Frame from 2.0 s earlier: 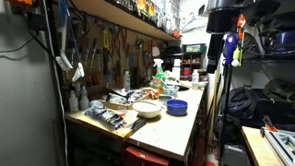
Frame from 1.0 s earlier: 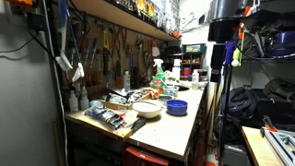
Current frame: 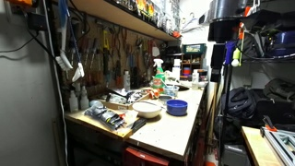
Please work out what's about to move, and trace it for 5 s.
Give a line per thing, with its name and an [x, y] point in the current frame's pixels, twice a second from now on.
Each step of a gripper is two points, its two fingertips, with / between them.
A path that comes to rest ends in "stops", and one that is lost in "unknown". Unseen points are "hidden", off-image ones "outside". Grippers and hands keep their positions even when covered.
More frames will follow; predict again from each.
gripper: [215, 77]/[214, 83] [215, 77]/[214, 83] [215, 77]/[214, 83] [209, 75]/[201, 80] [209, 86]/[197, 89] [209, 85]/[197, 89] [207, 84]/[194, 87] [191, 76]/[179, 78] [186, 77]/[174, 78] [170, 76]/[155, 77] [170, 87]/[156, 91]

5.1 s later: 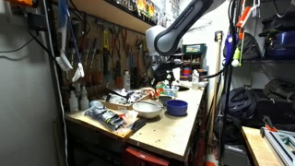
red tape dispenser: [152, 94] [152, 94] [152, 94] [152, 94] [152, 94] [152, 94] [152, 94] [154, 86] [153, 81] [158, 85] [164, 88]
gripper: [170, 88]/[157, 92] [167, 88]/[156, 93] [167, 89]/[156, 94] [166, 89]/[155, 93] [164, 91]/[152, 94] [162, 93]/[151, 96] [159, 95]/[152, 97] [160, 87]/[153, 88] [161, 82]/[154, 84] [166, 85]/[159, 88] [173, 88]/[167, 91]

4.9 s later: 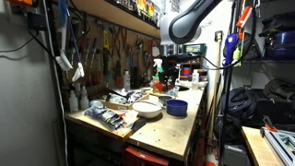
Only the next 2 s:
red tape dispenser: [163, 88] [170, 94] [172, 97] [175, 100] [177, 102]
gripper: [173, 87]/[166, 90] [179, 93]/[171, 96] [185, 96]/[176, 100] [186, 96]/[173, 101] [183, 92]/[169, 96]

